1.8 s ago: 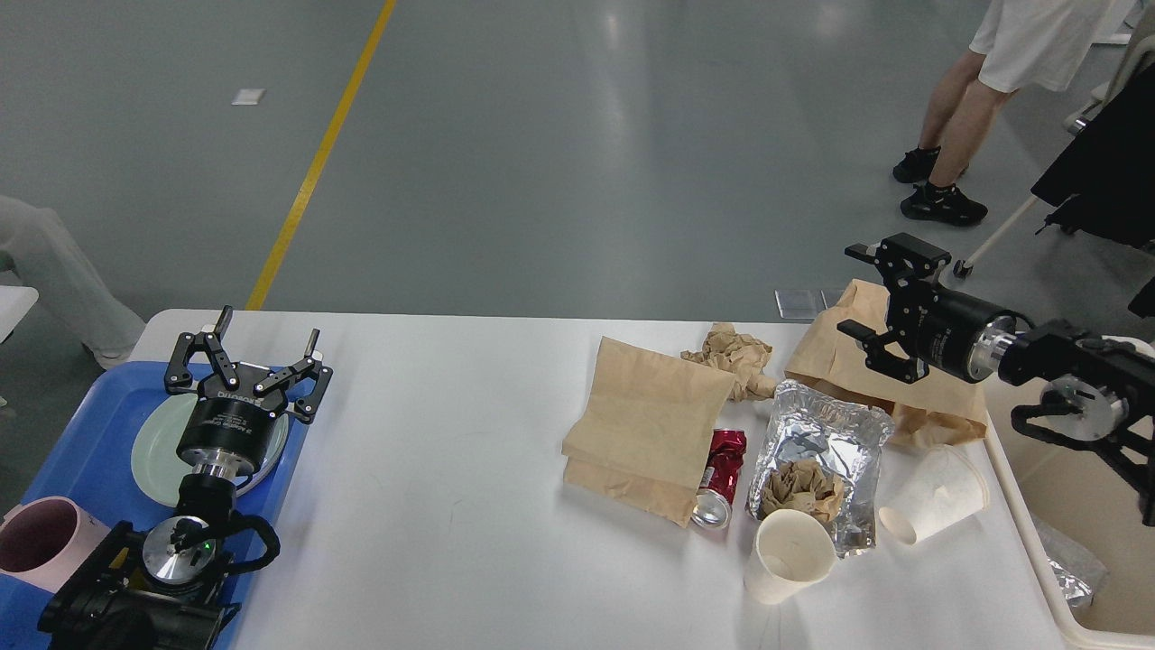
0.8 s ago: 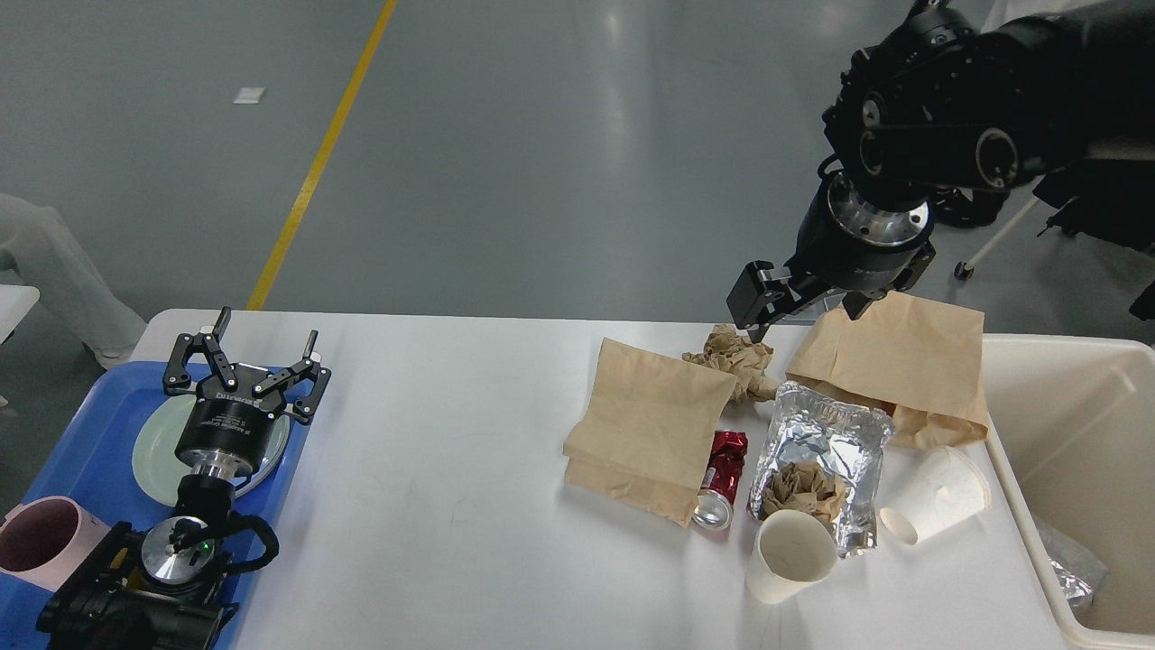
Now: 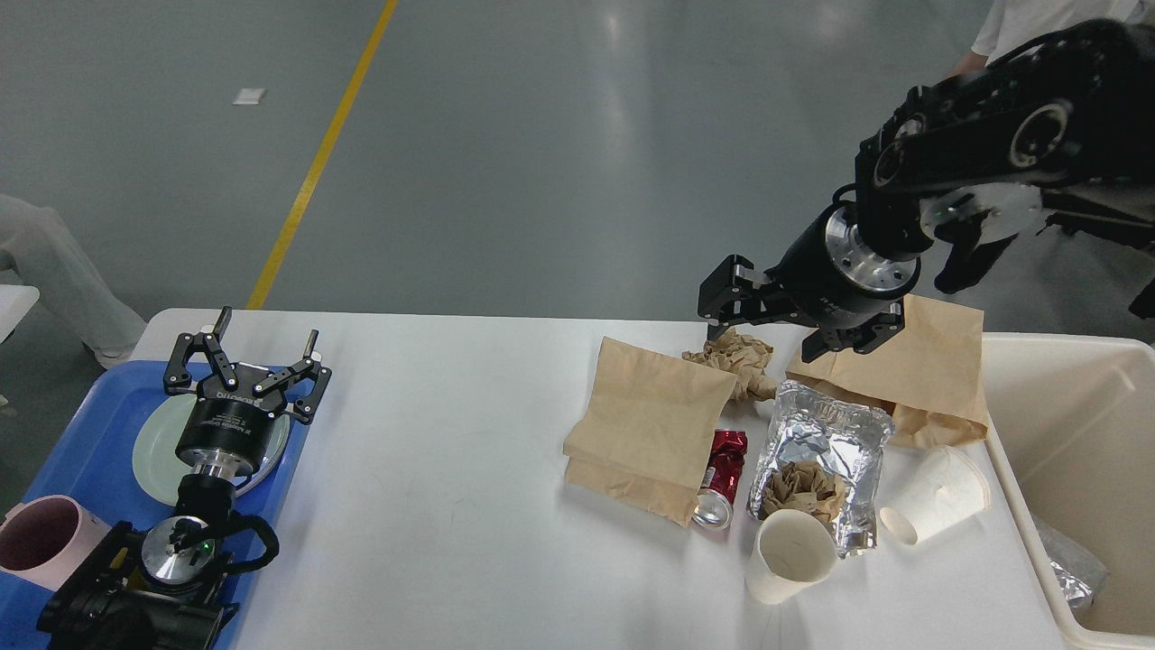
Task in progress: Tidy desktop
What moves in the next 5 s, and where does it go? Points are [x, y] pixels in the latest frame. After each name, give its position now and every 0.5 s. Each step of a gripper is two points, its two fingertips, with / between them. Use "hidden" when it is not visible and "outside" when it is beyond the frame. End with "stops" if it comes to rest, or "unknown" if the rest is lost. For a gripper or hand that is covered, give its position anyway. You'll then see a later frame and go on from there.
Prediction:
flat brown paper bag: [646, 430] [646, 430] [646, 430] [645, 431] [638, 436] [624, 439] [618, 431] [607, 406] [668, 348] [858, 288] [976, 278]
robot's right gripper: [714, 328]/[805, 348] [680, 379]/[750, 406] [670, 390]/[733, 420] [656, 404]/[712, 425] [671, 435]/[671, 435] [661, 432]/[661, 432] [652, 425]/[652, 425] [638, 389]/[638, 389] [692, 329]/[692, 329] [888, 257]/[888, 257] [1039, 236]/[1039, 236]

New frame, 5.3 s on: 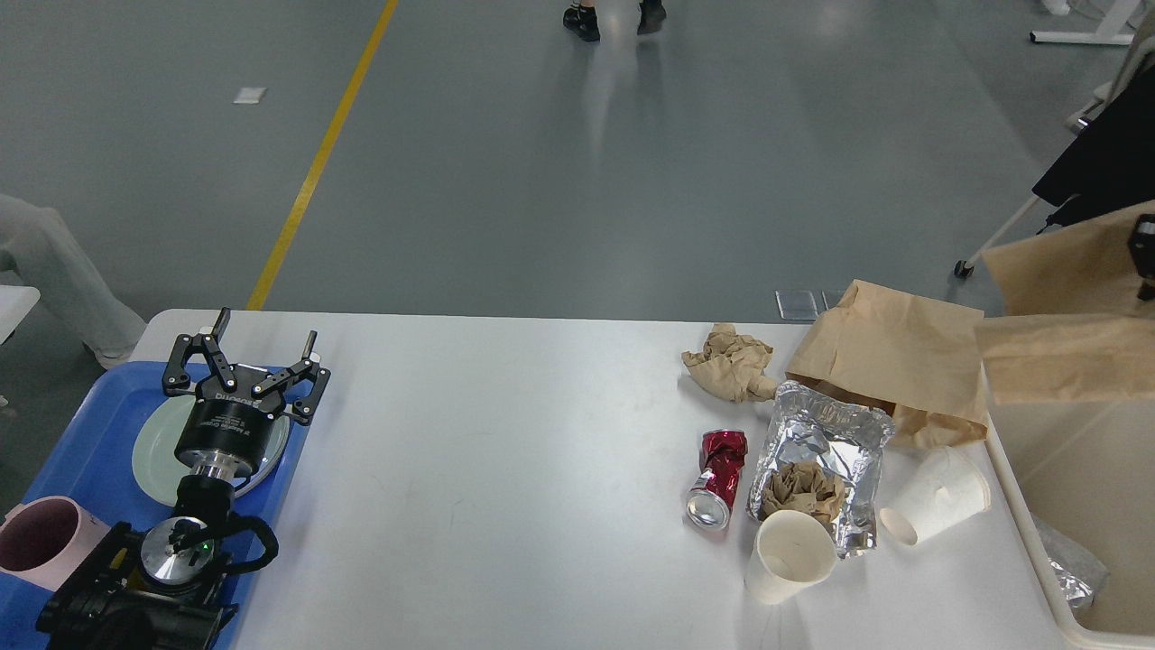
flat brown paper bag: [1088, 311] [1126, 500] [1113, 537] [1099, 572] [1091, 579] stops
robot's right gripper: outside outside [1146, 526]/[1146, 526] [1077, 515]/outside [1134, 482]/outside [1030, 385]/[1131, 391] [891, 351]/[996, 331] [770, 466]/[858, 446] [748, 539]/[823, 515] [802, 556]/[863, 534] [822, 570]/[822, 570]

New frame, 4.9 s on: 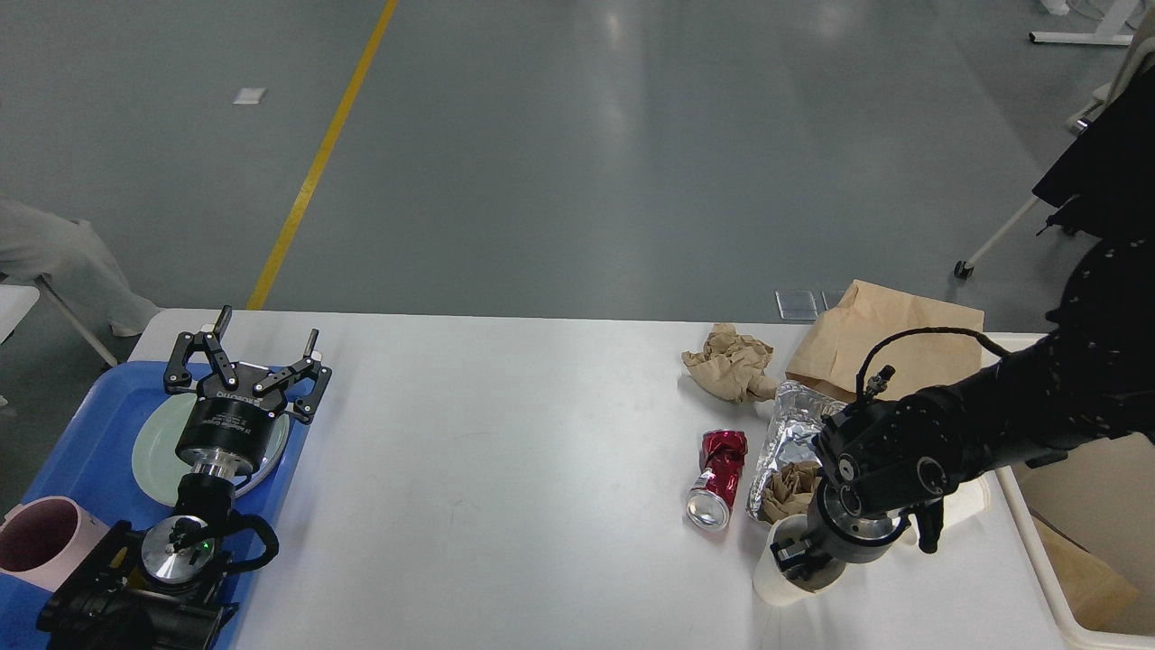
white paper cup: [796, 560] [801, 541] [811, 507] [951, 423] [1103, 448] [1104, 537] [1084, 547] hidden hidden hidden hidden
robot's right gripper: [821, 566]/[821, 566] [822, 580]/[822, 580] [834, 514]/[834, 514] [951, 415]/[951, 415] [1153, 458]/[1153, 458] [1140, 558]/[1140, 558] [1094, 530]/outside [1098, 522]/outside [1111, 499]/outside [962, 412]/[1057, 406] [899, 368]/[1005, 350]

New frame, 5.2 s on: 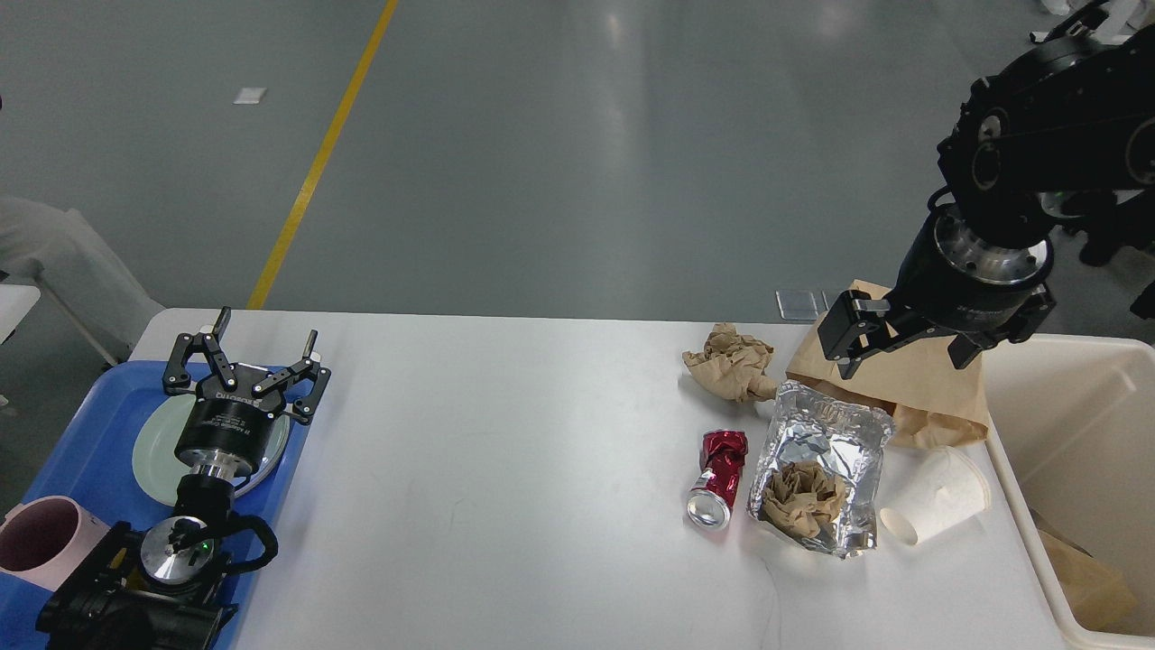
large brown paper bag: [895, 361] [895, 361] [895, 361] [895, 361] [895, 361] [896, 361] [898, 360] [897, 354] [926, 364] [955, 375] [994, 395]
robot's right gripper: [847, 369]/[950, 358] [885, 332]/[987, 319] [970, 339]/[1052, 359] [975, 353]/[1041, 390] [933, 373]/[999, 401] [925, 384]/[970, 402] [951, 406]/[951, 406] [957, 406]/[957, 406] [984, 368]/[984, 368] [1018, 343]/[1018, 343] [1108, 399]/[1108, 399]

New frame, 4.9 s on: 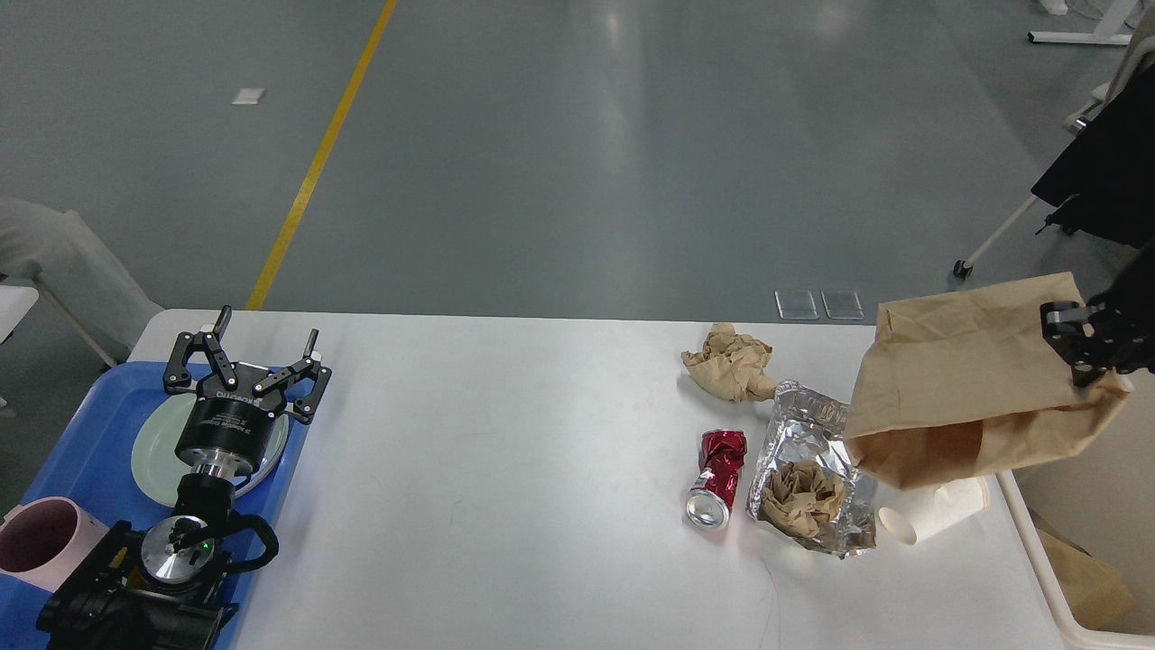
large brown paper bag: [976, 383] [1064, 447] [1113, 496] [1101, 518] [1102, 545] [1103, 556] stops
robot's right gripper: [1079, 374]/[1079, 374] outside outside [1124, 558]/[1124, 558] [1080, 541]/outside [1109, 465]/outside [1028, 392]/[1128, 390] [905, 365]/[1008, 343] [842, 400]/[939, 385] [802, 386]/[888, 379] [760, 413]/[831, 415]

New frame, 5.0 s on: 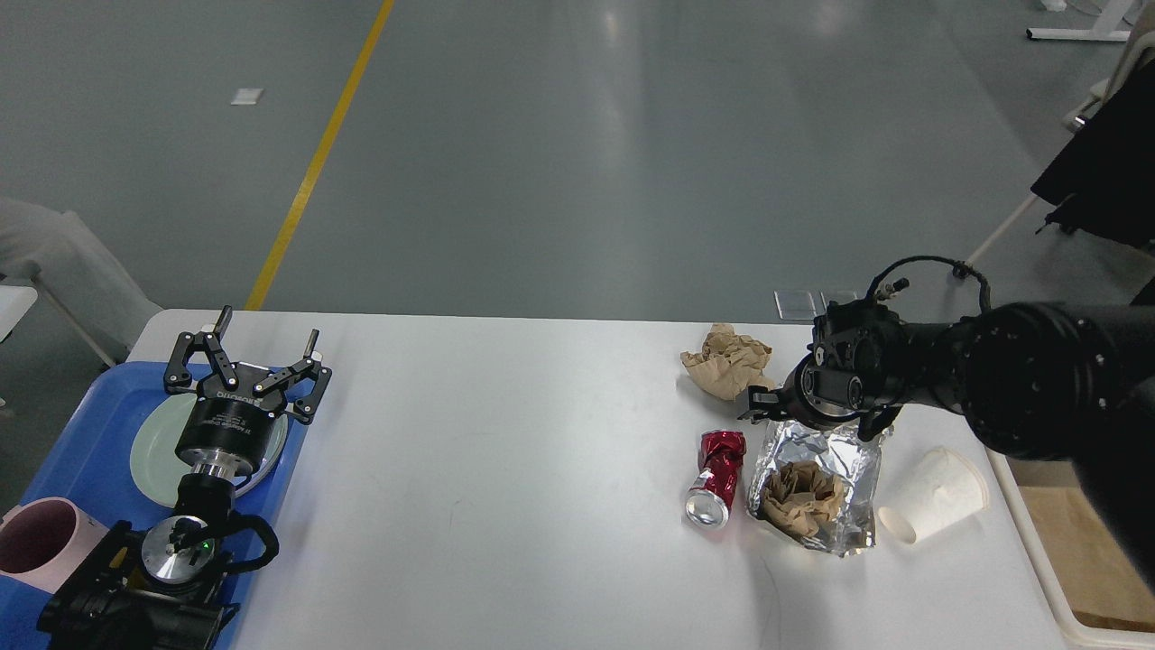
aluminium foil tray: [821, 468] [823, 470] [824, 476] [826, 471] [861, 459] [916, 442] [1032, 402] [1085, 425] [1122, 482] [1126, 512] [1106, 545]
crumpled brown paper wad: [803, 497] [807, 501] [808, 511] [814, 510] [863, 476] [934, 433] [1049, 399] hidden hidden hidden hidden
robot's right gripper: [760, 416]/[831, 417] [768, 429]/[830, 434] [777, 457]/[781, 458] [771, 467]/[771, 467] [769, 478]/[769, 478] [835, 417]/[835, 417] [928, 379]/[928, 379] [1038, 401]/[1038, 401] [1100, 476]/[1100, 476] [1099, 544]/[1099, 544] [1035, 507]/[1121, 510]

